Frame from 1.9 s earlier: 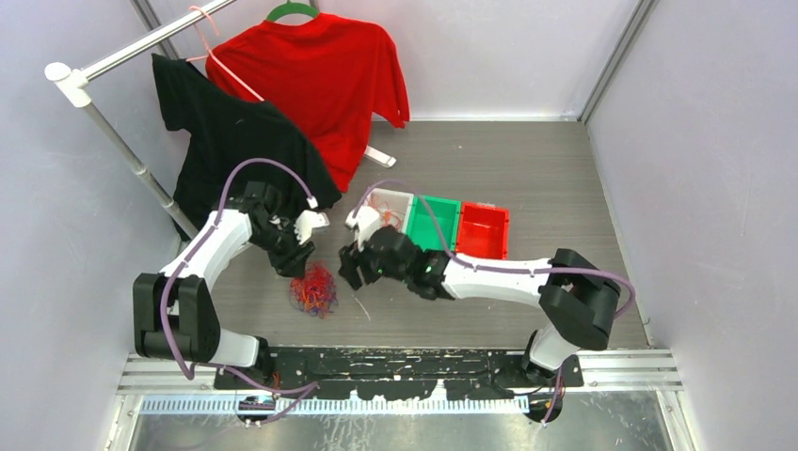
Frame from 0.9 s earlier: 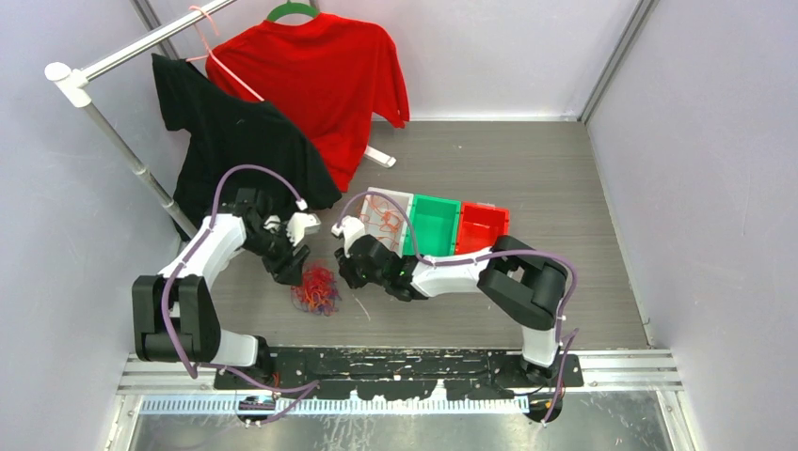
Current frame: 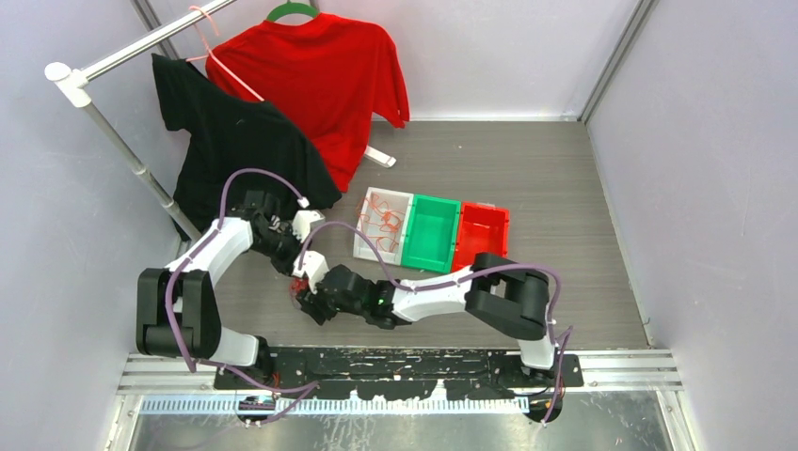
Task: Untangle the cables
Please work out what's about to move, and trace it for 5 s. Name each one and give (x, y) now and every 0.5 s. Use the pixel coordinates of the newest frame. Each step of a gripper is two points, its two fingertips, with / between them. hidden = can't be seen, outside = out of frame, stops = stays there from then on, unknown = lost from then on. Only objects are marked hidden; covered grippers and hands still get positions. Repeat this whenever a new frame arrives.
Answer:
orange cable: (312, 289) (312, 290) (323, 284) (322, 284) (320, 284) (318, 284) (319, 283) (317, 282) (317, 282) (321, 282) (323, 277)
red cable: (311, 288) (311, 289) (323, 283) (322, 283) (320, 283) (318, 283) (319, 282) (317, 281) (317, 281) (321, 281) (323, 278)
robot's left gripper: (307, 275)/(308, 276) (304, 278)/(305, 279) (299, 277)/(299, 277) (295, 265)/(297, 267) (309, 264)/(316, 273) (315, 273)/(316, 274) (305, 274)/(305, 274) (301, 272)/(301, 272) (304, 273)/(304, 273) (301, 272)/(301, 272) (289, 269)/(289, 270)
robot's right gripper: (302, 307)/(313, 291) (323, 290)/(324, 289) (339, 278)/(339, 278) (336, 282)/(344, 274) (333, 287)/(337, 283) (330, 283)/(334, 280) (344, 279)/(344, 279) (336, 273)/(344, 268) (328, 283)/(334, 278) (341, 282)/(341, 282) (348, 278)/(348, 278)

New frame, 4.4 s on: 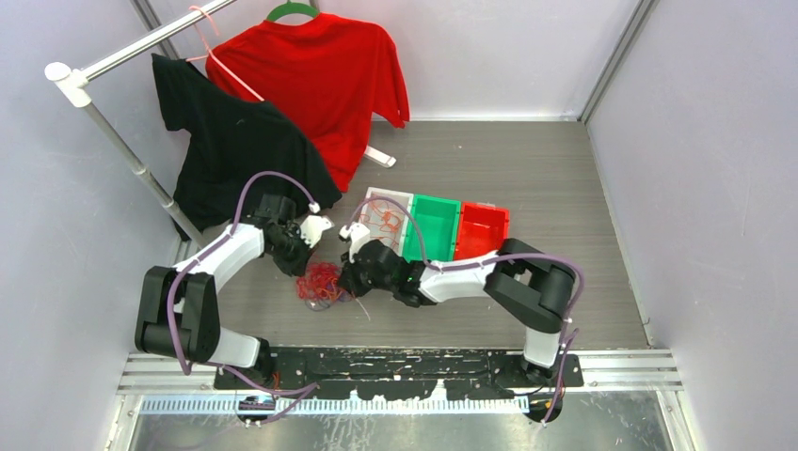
orange cable: (320, 283) (323, 278) (325, 272) (325, 268) (324, 265) (323, 266) (321, 269) (318, 271) stops
purple cable: (323, 290) (327, 287) (331, 283) (332, 279) (330, 275) (330, 278) (328, 283) (327, 288) (325, 292) (325, 295) (326, 298)
robot's left gripper: (302, 273)/(303, 273) (291, 269)/(291, 270) (289, 237)/(297, 246) (315, 262)/(320, 272) (324, 259)/(326, 262) (318, 259)/(318, 260) (309, 255)/(309, 256) (302, 249)/(302, 250) stops
robot's right gripper: (339, 282)/(339, 282) (349, 280)/(349, 280) (333, 264)/(333, 264) (327, 255)/(327, 255) (322, 252)/(322, 252) (325, 255)/(325, 255) (318, 263)/(331, 255) (317, 246)/(331, 239) (296, 255)/(310, 246) (309, 267)/(325, 257) (312, 245)/(325, 234)

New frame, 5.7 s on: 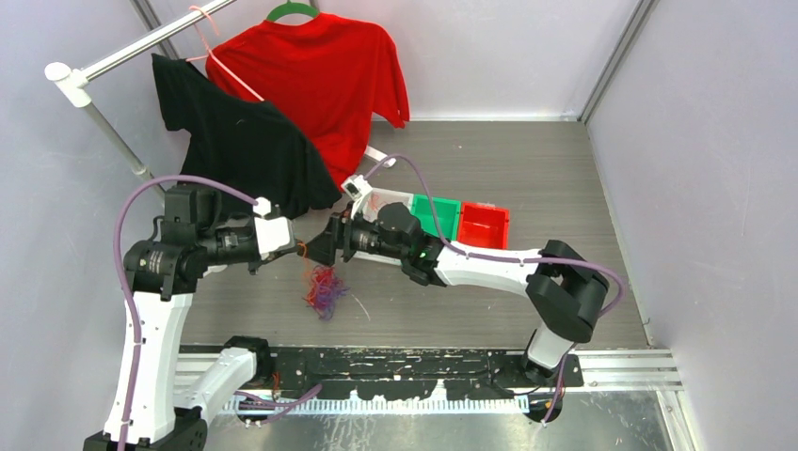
orange cable: (314, 270) (312, 254) (290, 200) (267, 141) (250, 117) (297, 182) (332, 188) (350, 171) (363, 170) (377, 188) (381, 209)
purple cable: (328, 299) (344, 304) (345, 298) (345, 298) (338, 306) stops
robot's left gripper: (303, 244)/(303, 246) (301, 223)/(301, 224) (284, 167)/(284, 168) (236, 91)/(237, 92) (190, 49)/(192, 50) (286, 151)/(286, 152) (311, 159)/(312, 160) (340, 137)/(341, 138) (352, 128)/(353, 129) (368, 138)/(369, 139) (375, 165)/(376, 166)
robot's right gripper: (298, 252)/(312, 241) (290, 263)/(307, 252) (307, 271)/(324, 260) (309, 273)/(326, 262) (310, 277)/(328, 266) (302, 252)/(322, 237) (330, 226)/(351, 215) (354, 217)/(376, 210) (373, 211)/(398, 206) (393, 211)/(418, 209) (419, 215)/(445, 216)

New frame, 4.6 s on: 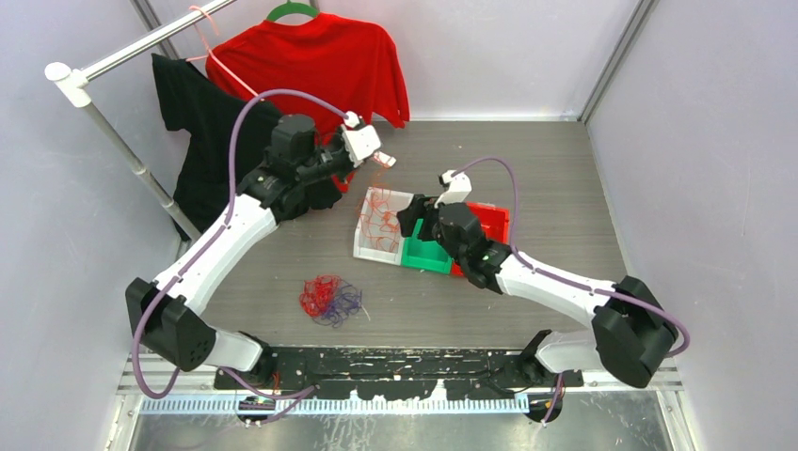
orange cable: (378, 201) (382, 212) (385, 222) stops
black t-shirt: (242, 147) (242, 147) (242, 147) (242, 147) (242, 147) (242, 147) (234, 144) (225, 141) (219, 136) (222, 140) (226, 144)
robot's left gripper: (373, 152)/(373, 153) (377, 177)/(378, 178) (383, 203)/(384, 204) (387, 211)/(387, 212) (389, 223)/(390, 225) (375, 201)/(390, 231) (338, 192)/(356, 213) (352, 207)/(370, 215) (354, 214)/(372, 214) (359, 210)/(373, 209) (356, 203)/(366, 204)
robot's right gripper: (400, 213)/(426, 212) (423, 213)/(449, 215) (430, 219)/(456, 222) (434, 215)/(460, 219) (436, 213)/(462, 217) (434, 204)/(460, 208) (416, 206)/(441, 207) (413, 205)/(435, 207) (413, 207)/(433, 208) (414, 211)/(432, 212) (413, 213)/(430, 214)

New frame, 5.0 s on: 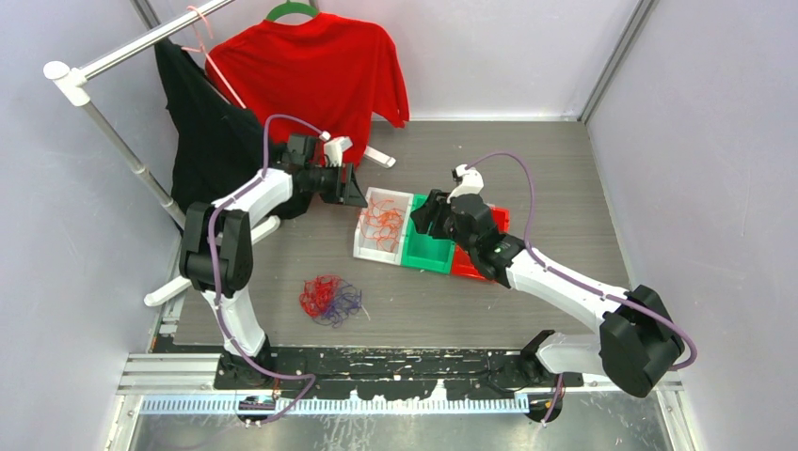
robot's left gripper: (356, 203)/(366, 204) (355, 204)/(363, 204) (346, 209)/(357, 209) (357, 208)/(362, 206) (360, 203)/(361, 203) (368, 205)/(368, 205) (381, 211)/(381, 211) (398, 215)/(398, 215) (380, 215)/(381, 216) (382, 213)/(387, 219) (341, 178)/(366, 194)

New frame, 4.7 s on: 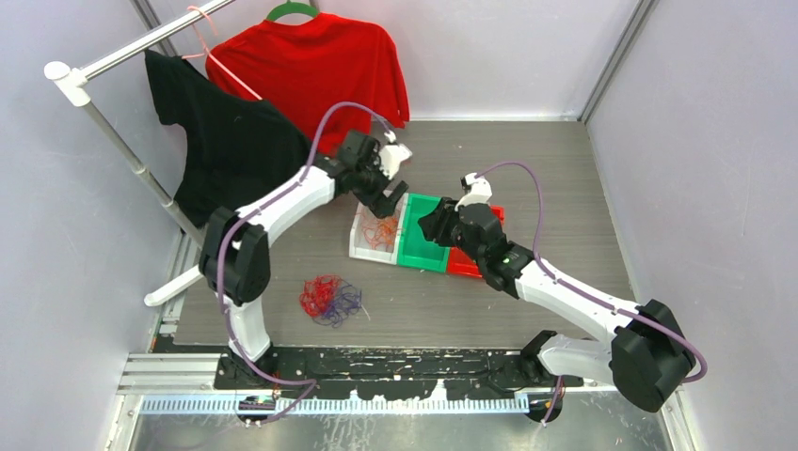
robot's left gripper: (372, 190)/(392, 212) (337, 200)/(360, 208) (356, 218)/(370, 211) (358, 202)/(366, 196) (353, 202)/(357, 199) (354, 210)/(357, 209) (359, 218)/(362, 218) (363, 214)/(365, 215) stops
robot's right gripper: (421, 220)/(433, 221) (419, 218)/(432, 219) (418, 220)/(431, 221) (418, 220)/(431, 221) (418, 220)/(431, 221) (417, 220)/(431, 221) (417, 220)/(430, 221) (408, 227)/(421, 227) (391, 231)/(402, 230) (389, 230)/(396, 229) (383, 223)/(388, 223)

